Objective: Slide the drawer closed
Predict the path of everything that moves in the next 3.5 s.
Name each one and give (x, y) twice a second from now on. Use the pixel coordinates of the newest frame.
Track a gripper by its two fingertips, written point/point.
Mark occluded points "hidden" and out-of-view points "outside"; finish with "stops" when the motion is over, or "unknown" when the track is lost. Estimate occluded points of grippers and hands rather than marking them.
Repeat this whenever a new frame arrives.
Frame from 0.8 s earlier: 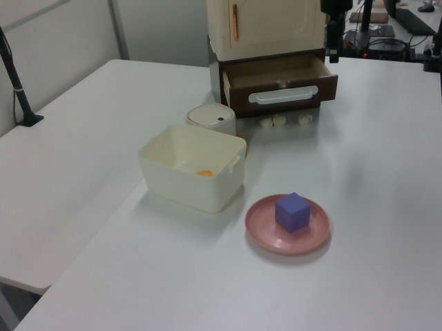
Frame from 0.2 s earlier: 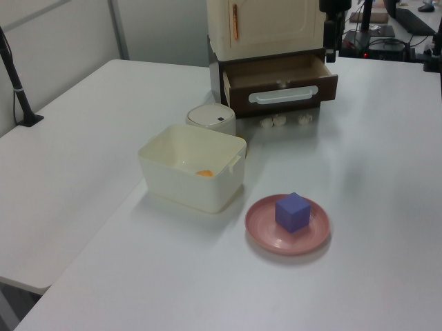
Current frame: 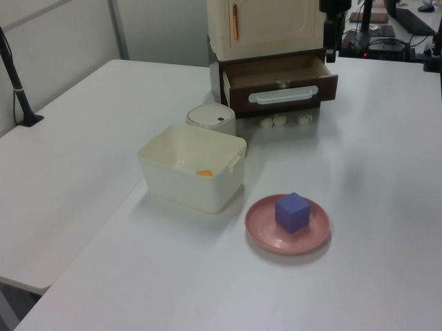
brown drawer with white handle: (279, 83) (279, 83) (279, 83) (279, 83) (277, 80) (273, 74) (271, 70) (271, 70)
gripper: (337, 51)/(330, 62) (336, 52)/(330, 63) (329, 64)/(320, 70) (298, 100)/(292, 101) (280, 105)/(275, 105) (275, 91)/(270, 91) (276, 79)/(271, 79) (297, 88)/(284, 95)

